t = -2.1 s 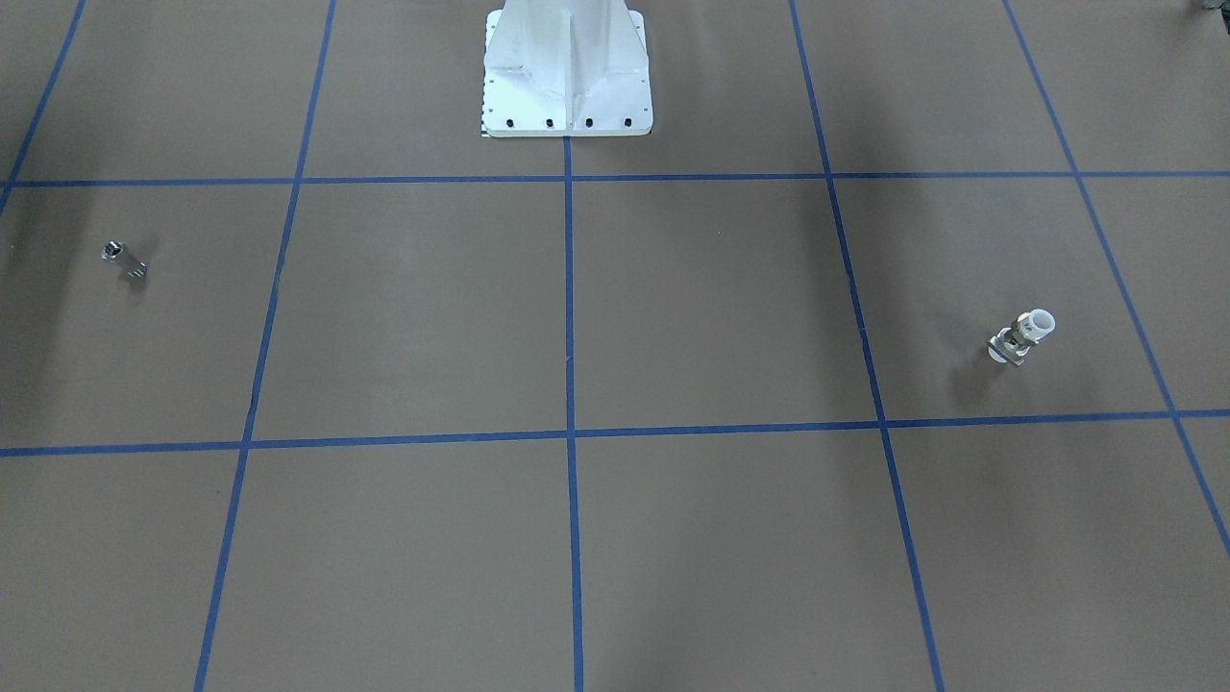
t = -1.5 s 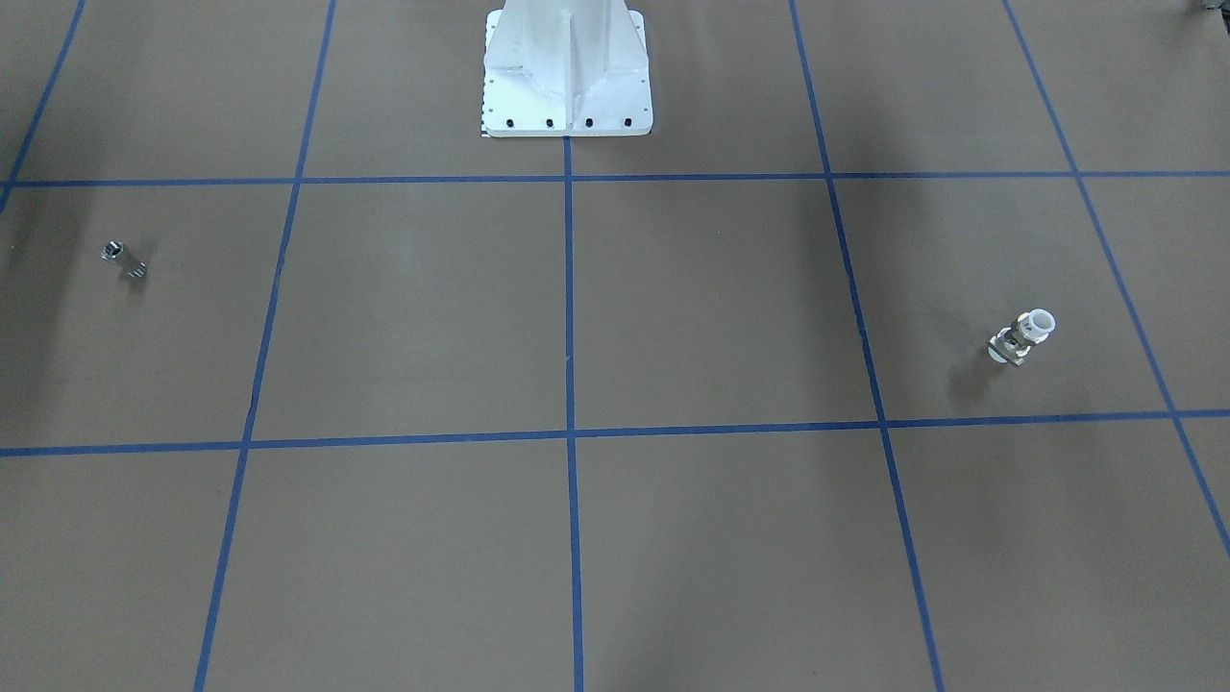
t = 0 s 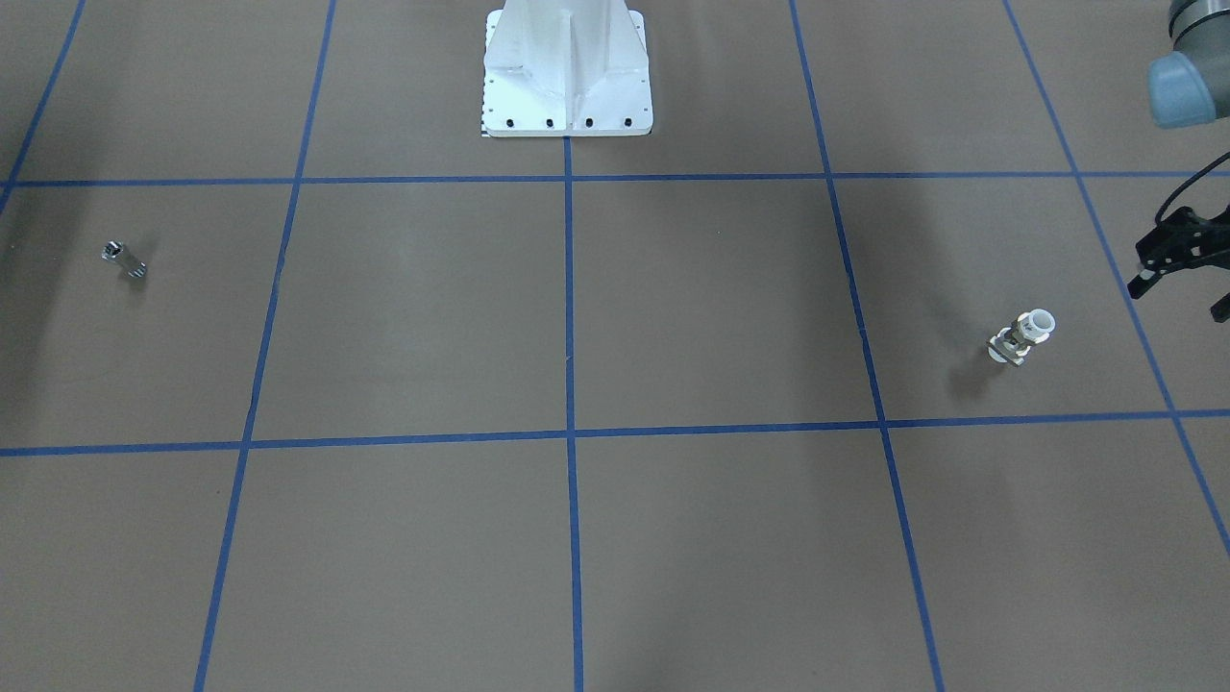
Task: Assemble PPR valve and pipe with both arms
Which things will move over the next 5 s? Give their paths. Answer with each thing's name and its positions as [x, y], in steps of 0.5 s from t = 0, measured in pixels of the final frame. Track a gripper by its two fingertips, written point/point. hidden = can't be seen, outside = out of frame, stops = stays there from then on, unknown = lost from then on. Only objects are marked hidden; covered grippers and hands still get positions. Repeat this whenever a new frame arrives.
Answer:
white PPR valve: [1021, 338] [1021, 338] [1020, 338] [1019, 338] [1017, 339] [991, 352] [931, 363] [819, 371] [711, 354] [603, 337] [575, 331]
robot's left gripper: [1216, 317]/[1137, 295] [1115, 331]/[1045, 311] [1068, 335]/[1000, 317] [1058, 339]/[994, 323] [1038, 341]/[999, 331] [1019, 347]/[987, 339] [952, 361]/[921, 358] [832, 364]/[804, 368] [683, 324]/[654, 333] [603, 320]/[574, 332] [588, 322]/[559, 334]

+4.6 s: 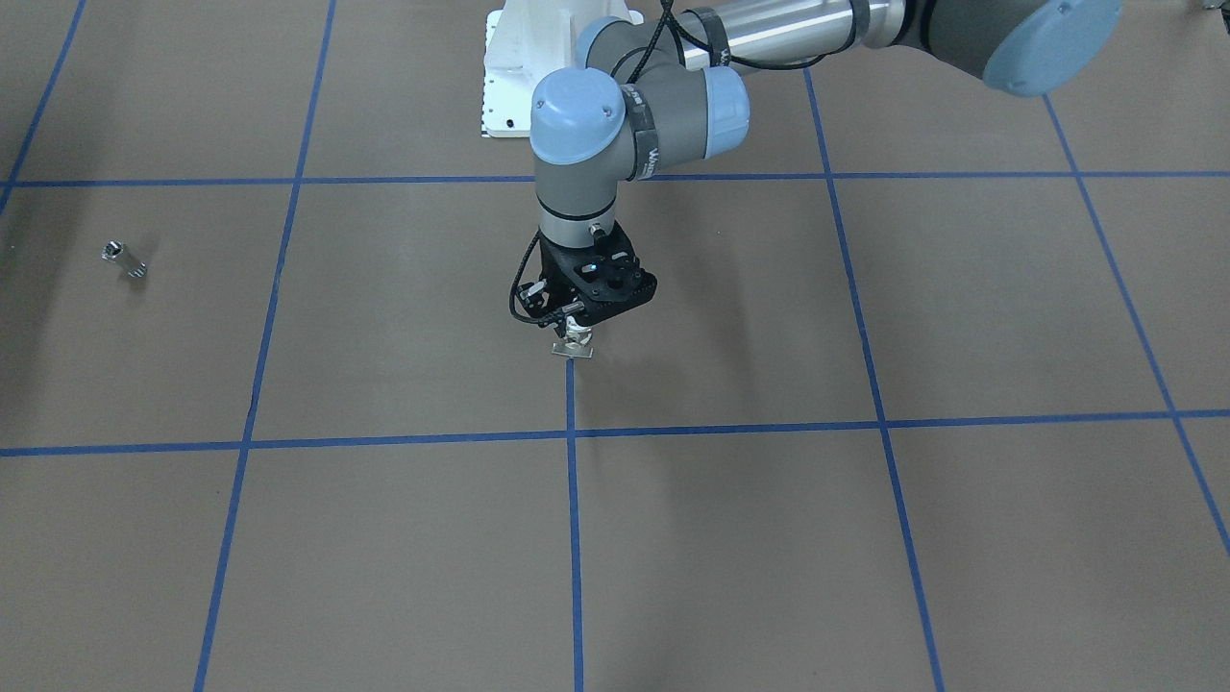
robot's left gripper: [593, 321]/[563, 333] [589, 322]/[560, 334] [591, 318]/[554, 331] [612, 302]/[545, 319] [731, 271]/[654, 277] [987, 273]/[897, 265] outside/[1227, 256] outside stops
robot's right gripper: outside outside outside outside outside outside [21, 275]/outside [81, 243]/outside [139, 239]/[68, 252] [141, 243]/[85, 253] [139, 247]/[94, 257]

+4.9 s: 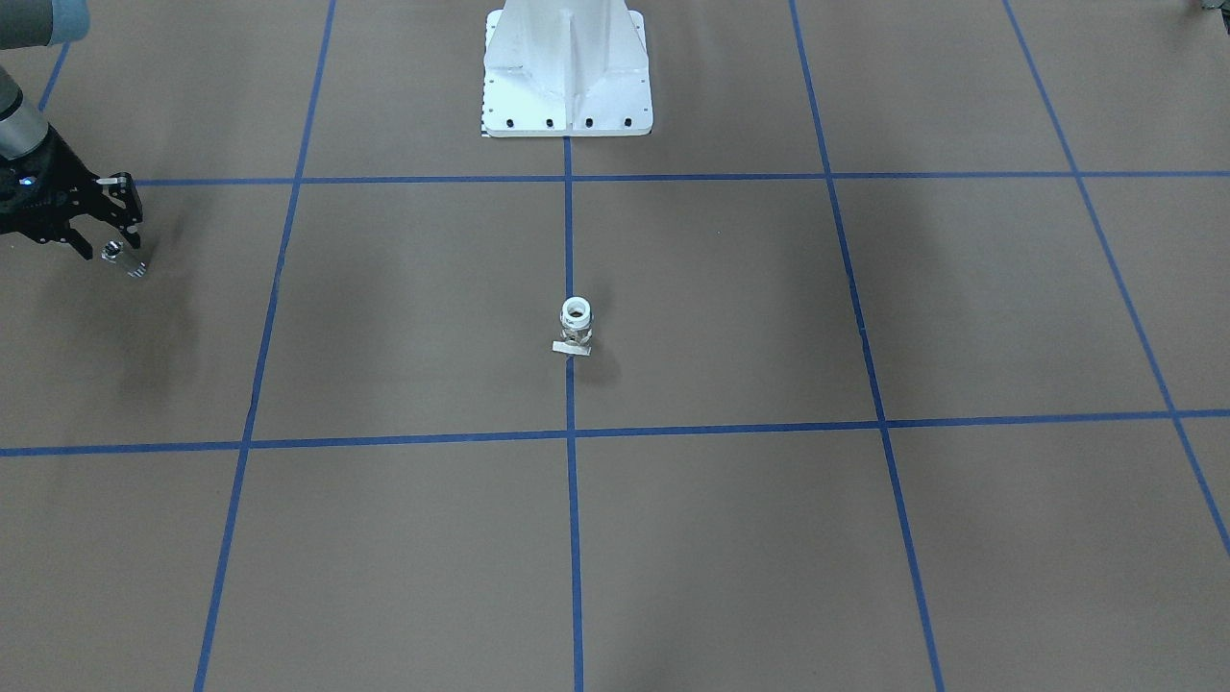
small metal pipe fitting: [125, 259] [125, 259] [130, 261] [144, 265] [172, 274] [222, 295] [327, 283] [431, 283] [535, 283] [559, 288] [570, 293]
robot's right gripper: [140, 246]/[93, 256] [136, 250]/[95, 259] [134, 252]/[101, 259] [141, 255]/[120, 260] [164, 266]/[143, 273] [225, 289]/[202, 295] [340, 263]/[315, 268] [473, 268]/[448, 270] [559, 281]/[536, 280] [586, 291]/[564, 289] [587, 298]/[565, 297]

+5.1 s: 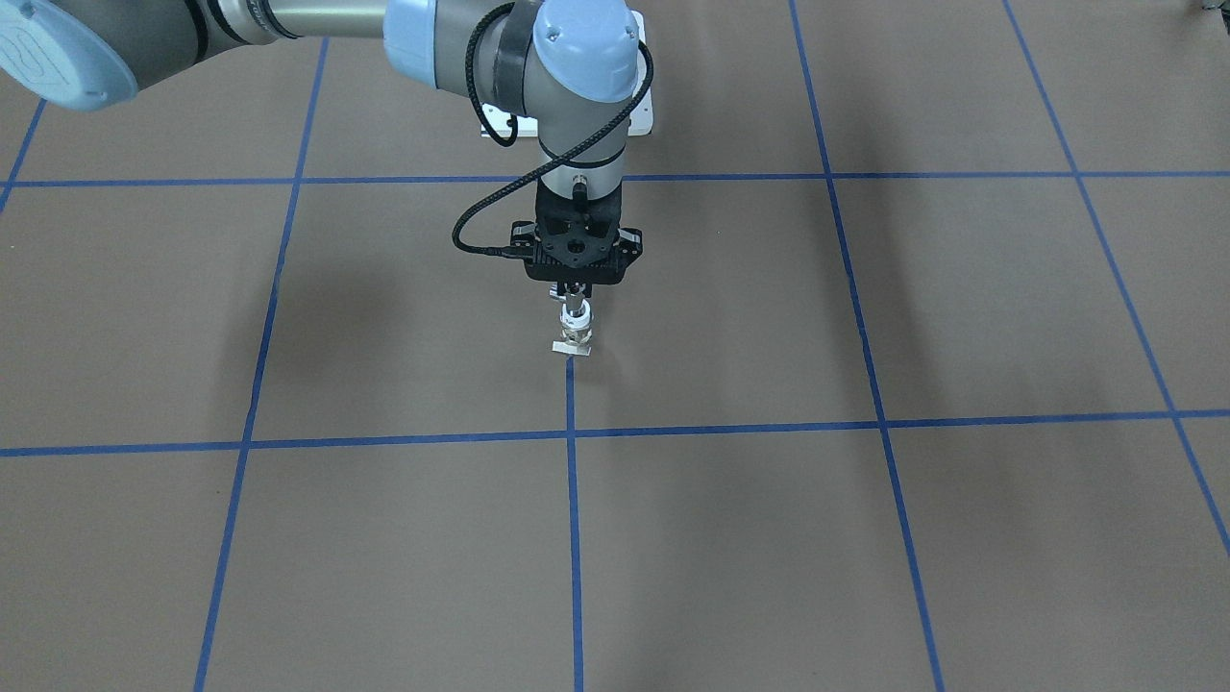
robot's right gripper: [587, 298]/[565, 297] [589, 296]/[567, 295] [588, 295]/[566, 294] [600, 294]/[552, 292] [615, 290]/[538, 288] [562, 317]/[471, 320] [336, 393]/[225, 409] [69, 422]/outside outside outside outside

